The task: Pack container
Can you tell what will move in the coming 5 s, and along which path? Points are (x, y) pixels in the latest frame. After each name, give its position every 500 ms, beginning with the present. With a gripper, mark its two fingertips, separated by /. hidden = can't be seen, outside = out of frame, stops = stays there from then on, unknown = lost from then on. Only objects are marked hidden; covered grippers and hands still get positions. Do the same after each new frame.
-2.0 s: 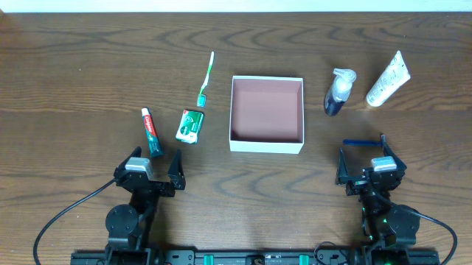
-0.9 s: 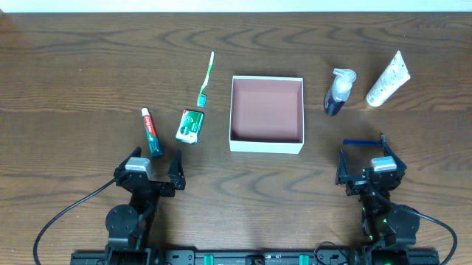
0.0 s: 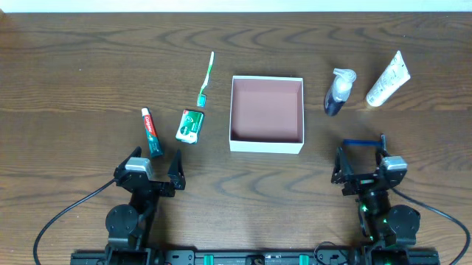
white lotion tube: (389, 79) (389, 79) (389, 79) (389, 79) (389, 79) (389, 79) (389, 79) (389, 79) (389, 79) (390, 79) (391, 70)
robot's right gripper: (340, 149)/(375, 147) (339, 148)/(369, 148) (332, 151)/(362, 143) (340, 113)/(377, 112) (328, 83)/(362, 86) (333, 78)/(368, 72) (365, 56)/(407, 56) (391, 55)/(434, 57) (386, 65)/(413, 65) (396, 64)/(402, 64) (399, 64)/(399, 64)

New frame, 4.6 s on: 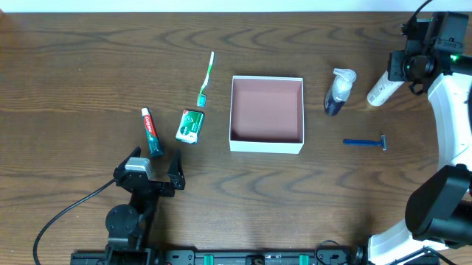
white lotion tube: (390, 79) (391, 68) (391, 56) (364, 55) (318, 62) (273, 69) (251, 73) (247, 76) (243, 77) stops
robot's right gripper: (397, 64)/(400, 64) (399, 65)/(399, 65) (408, 48)/(408, 48) outside (313, 8)/(313, 8) (259, 42)/(259, 42) (247, 54)/(247, 54) (243, 55)/(243, 55) (239, 56)/(239, 56) (238, 57)/(239, 56) (234, 55)/(240, 52)

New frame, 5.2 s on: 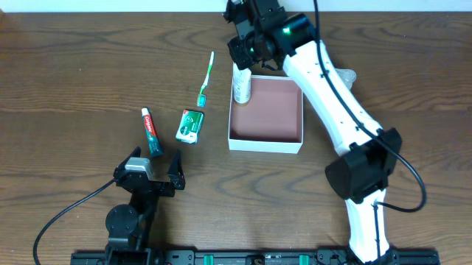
robot's right gripper: (233, 53)/(244, 48) (299, 41)/(344, 28) (331, 71)/(376, 57) (343, 69)/(379, 45) (332, 89)/(356, 60) (331, 94)/(350, 63) (338, 90)/(354, 67) (338, 87)/(353, 67) (340, 88)/(355, 71) (340, 85)/(351, 74) (339, 82)/(352, 72)

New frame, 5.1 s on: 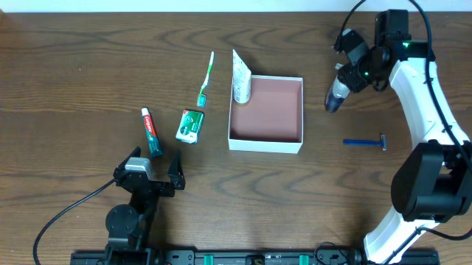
pump bottle with dark blue liquid: (341, 88) (341, 86) (339, 87) (328, 78) (312, 67) (292, 72) (279, 78) (271, 85) (268, 88) stops
robot's right gripper: (341, 78)/(353, 70) (344, 75)/(354, 69) (343, 76)/(352, 71) (339, 62)/(349, 58) (307, 55)/(317, 49) (290, 57)/(299, 51) (281, 58)/(290, 51) (270, 68)/(278, 62) (267, 73)/(275, 67) stops

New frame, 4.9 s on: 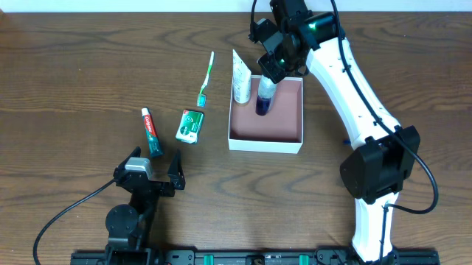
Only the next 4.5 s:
robot's right gripper: (265, 73)/(273, 67) (265, 73)/(273, 67) (265, 73)/(274, 66) (264, 74)/(274, 66) (261, 74)/(272, 65) (270, 56)/(283, 47) (307, 64)/(307, 64) (296, 79)/(296, 79) (291, 90)/(291, 90) (288, 92)/(288, 92)

